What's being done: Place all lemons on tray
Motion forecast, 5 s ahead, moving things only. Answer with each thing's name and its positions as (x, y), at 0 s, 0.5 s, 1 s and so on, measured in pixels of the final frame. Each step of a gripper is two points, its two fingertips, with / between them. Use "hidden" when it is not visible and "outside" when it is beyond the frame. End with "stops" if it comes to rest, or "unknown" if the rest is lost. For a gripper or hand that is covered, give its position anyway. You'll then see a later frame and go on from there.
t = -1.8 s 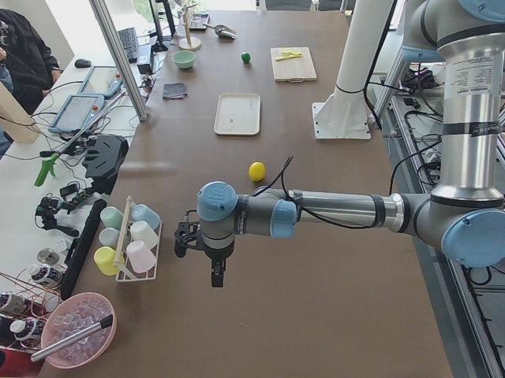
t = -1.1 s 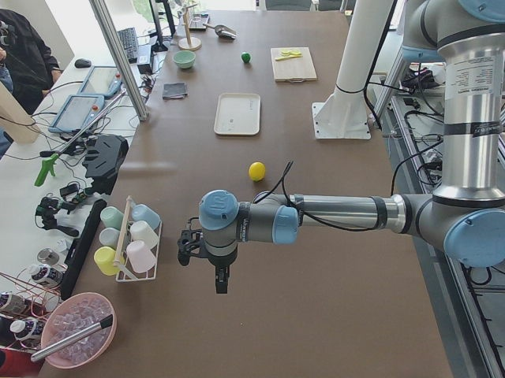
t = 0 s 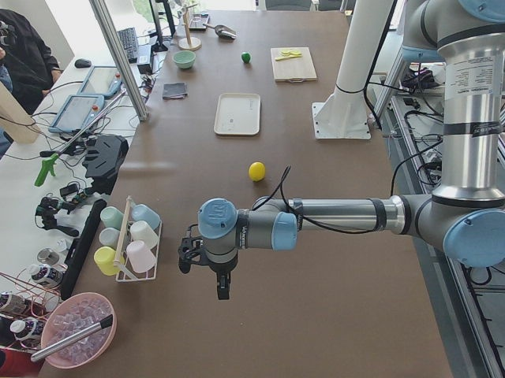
robot's left gripper: (225, 294)/(226, 264) (225, 293)/(226, 264) (225, 293)/(226, 263) (220, 280)/(216, 251) (219, 256)/(213, 231) (219, 237)/(212, 214) (219, 236)/(212, 214) (219, 236)/(212, 213) (219, 237)/(212, 214) (220, 236)/(212, 213) (218, 208)/(208, 188)
robot's right gripper: (256, 8)/(257, 1) (256, 9)/(257, 2) (249, 19)/(252, 12) (245, 37)/(248, 29) (245, 46)/(248, 37) (242, 54)/(247, 46) (241, 56)/(248, 48) (241, 61)/(249, 54) (242, 63)/(249, 58) (241, 63)/(247, 59) (239, 61)/(245, 57)

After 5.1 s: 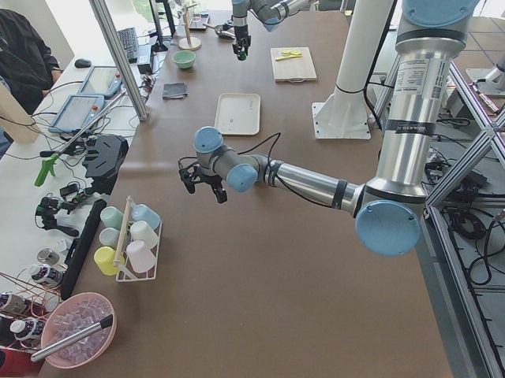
yellow lemon: hidden (256, 172) (256, 172) (256, 172) (256, 171) (255, 169) (254, 167) (250, 147) (247, 129) (245, 120) (245, 120)
green lime: (242, 55) (243, 58) (243, 60) (243, 63) (243, 64) (243, 65) (242, 65) (241, 67) hidden hidden hidden
robot's left gripper: (220, 201)/(210, 183) (241, 180)/(227, 166) (259, 175)/(242, 166) (268, 172)/(250, 165) (266, 173)/(249, 166) (263, 178)/(246, 170) (260, 173)/(247, 167) (255, 146)/(243, 141) (252, 131)/(240, 126) (250, 123)/(238, 118) (250, 126)/(239, 120)
robot's right gripper: (239, 62)/(245, 57) (240, 64)/(246, 60) (241, 67)/(247, 63) (240, 70)/(246, 66) (239, 70)/(245, 66) (239, 71)/(245, 67) (239, 72)/(245, 68) (238, 76)/(245, 72) (240, 86)/(246, 82) (241, 95)/(247, 91) (241, 97)/(247, 93)

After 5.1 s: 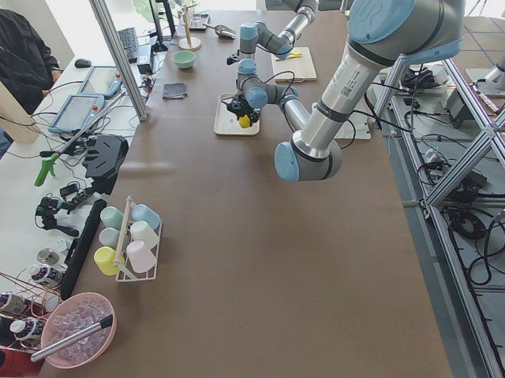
robot's left gripper: (250, 127)/(239, 121) (251, 127)/(239, 122) (250, 127)/(239, 121) (249, 126)/(234, 119) (242, 122)/(226, 114) (238, 135)/(226, 123) (223, 159)/(218, 145) (216, 200)/(218, 180) (222, 249)/(226, 223) (238, 271)/(240, 243) (243, 280)/(242, 250)
robot's right gripper: (241, 97)/(247, 93) (242, 98)/(248, 94) (242, 99)/(249, 94) (240, 97)/(249, 91) (235, 85)/(245, 79) (235, 64)/(241, 56) (240, 42)/(239, 33) (249, 25)/(245, 17) (257, 15)/(253, 8) (262, 11)/(259, 5) (263, 9)/(260, 3)

